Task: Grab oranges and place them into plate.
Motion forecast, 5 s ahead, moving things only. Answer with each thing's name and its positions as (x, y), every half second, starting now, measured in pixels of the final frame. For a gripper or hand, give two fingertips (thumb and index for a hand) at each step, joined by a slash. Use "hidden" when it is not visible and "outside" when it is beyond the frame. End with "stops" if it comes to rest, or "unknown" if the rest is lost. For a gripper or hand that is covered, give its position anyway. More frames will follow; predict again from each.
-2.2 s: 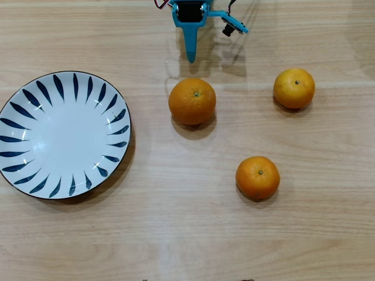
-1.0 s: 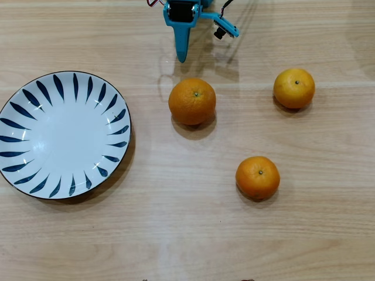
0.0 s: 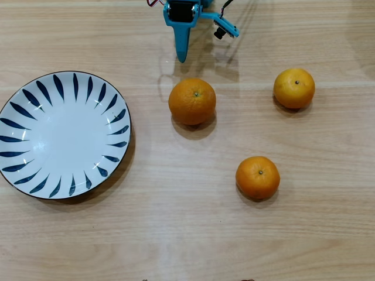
gripper: (182, 63)/(182, 63) (180, 62)/(180, 62) (182, 42)/(182, 42) (183, 41)/(183, 42) (192, 62)/(192, 62) (205, 65)/(204, 65) (214, 66)/(183, 62) (215, 74)/(167, 66) (216, 96)/(170, 88) (215, 102)/(171, 95) (216, 110)/(173, 103)

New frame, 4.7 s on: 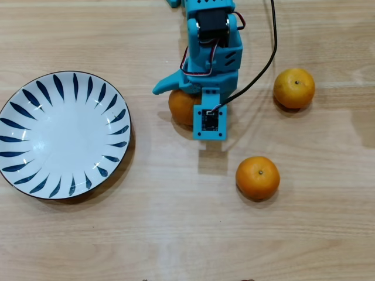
large orange: (192, 101) (193, 103) (193, 104) (146, 98) (99, 91) (81, 99) (81, 104) (84, 103) stops
human hand: outside outside outside outside outside (367, 78)/(374, 94) (367, 68)/(374, 87) outside outside outside outside
gripper: (214, 103)/(171, 96) (216, 110)/(173, 104) (214, 112)/(184, 107) (196, 109)/(159, 111) (120, 93)/(79, 89) (100, 115)/(65, 112) (103, 113)/(65, 107) (109, 103)/(67, 96) (167, 66)/(142, 66) (260, 39)/(260, 39) (301, 55)/(300, 55)

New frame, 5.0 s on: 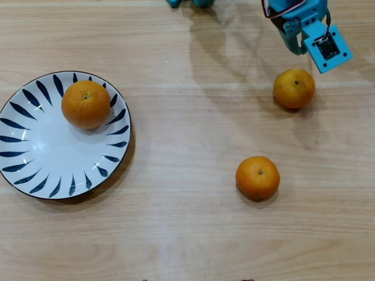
yellowish orange: (294, 88) (294, 88) (294, 88) (294, 88) (294, 88) (295, 88) (294, 89) (263, 104) (158, 118) (76, 122) (34, 125)
gripper: (301, 55)/(300, 55) (310, 68)/(309, 68) (311, 66)/(270, 69) (320, 81)/(281, 84) (315, 89)/(277, 92) (315, 94)/(277, 97) (307, 92)/(283, 93) (295, 105)/(270, 112) (157, 128)/(128, 136) (58, 117)/(23, 116) (49, 117)/(8, 115)

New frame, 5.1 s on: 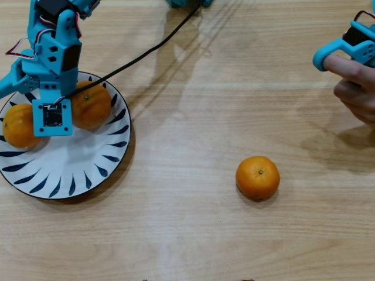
yellowish orange: (25, 126) (37, 129) stops
gripper: (49, 117)/(1, 112) (56, 121)/(12, 116) (192, 116)/(192, 116) (268, 153)/(267, 153) (284, 153)/(266, 155) (295, 156)/(255, 158) (288, 176)/(250, 180) (273, 181)/(235, 187) (270, 179)/(233, 182) (270, 179)/(241, 181) (271, 179)/(245, 181)

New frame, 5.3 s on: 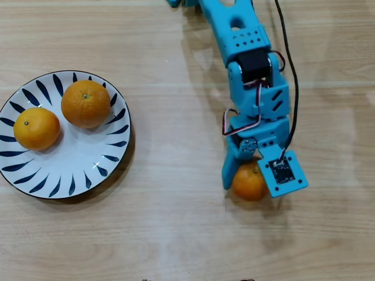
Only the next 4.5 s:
small orange: (252, 179) (136, 146) (78, 136) (74, 152) (75, 158) (74, 152) stops
gripper: (269, 181)/(241, 187) (157, 147)/(124, 150) (81, 142)/(49, 140) (87, 146)/(46, 143) (90, 144)/(48, 140) (134, 98)/(133, 98) (191, 56)/(191, 56) (196, 67)/(196, 67) (196, 64)/(196, 64) (196, 64)/(196, 64)

